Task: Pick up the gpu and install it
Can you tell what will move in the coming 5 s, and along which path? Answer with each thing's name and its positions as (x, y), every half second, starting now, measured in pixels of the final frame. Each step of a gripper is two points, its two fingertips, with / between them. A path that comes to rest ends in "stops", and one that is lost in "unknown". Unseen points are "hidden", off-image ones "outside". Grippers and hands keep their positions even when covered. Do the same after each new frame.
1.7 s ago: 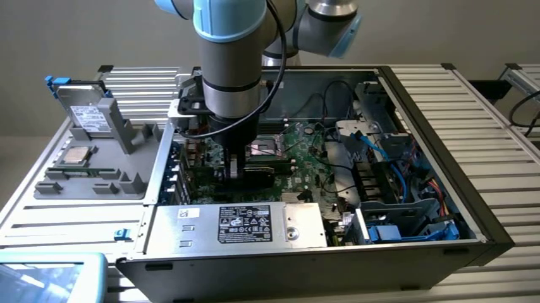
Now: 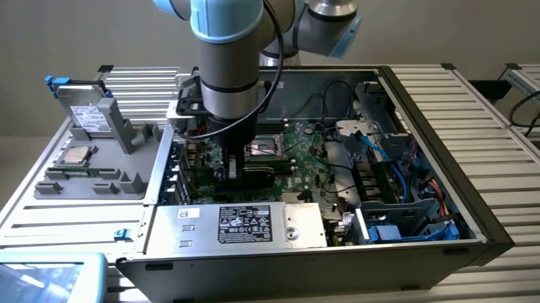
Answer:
gripper: (235, 179)/(235, 187) (235, 179)/(235, 187) (235, 179)/(235, 187) (234, 179)/(234, 187) (234, 179)/(234, 187) (234, 179)/(234, 187) (234, 177)/(234, 189) (234, 173)/(234, 188) (233, 166)/(233, 180) (234, 158)/(234, 172) (235, 152)/(235, 167)

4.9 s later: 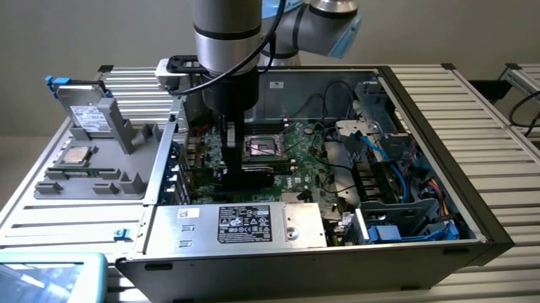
gripper: (235, 152)/(235, 167) (235, 152)/(235, 167) (235, 152)/(235, 166) (235, 154)/(235, 165) (235, 158)/(235, 161) (235, 159)/(235, 160) (232, 160)/(232, 161) (233, 162)/(233, 163) (231, 163)/(231, 164) stops

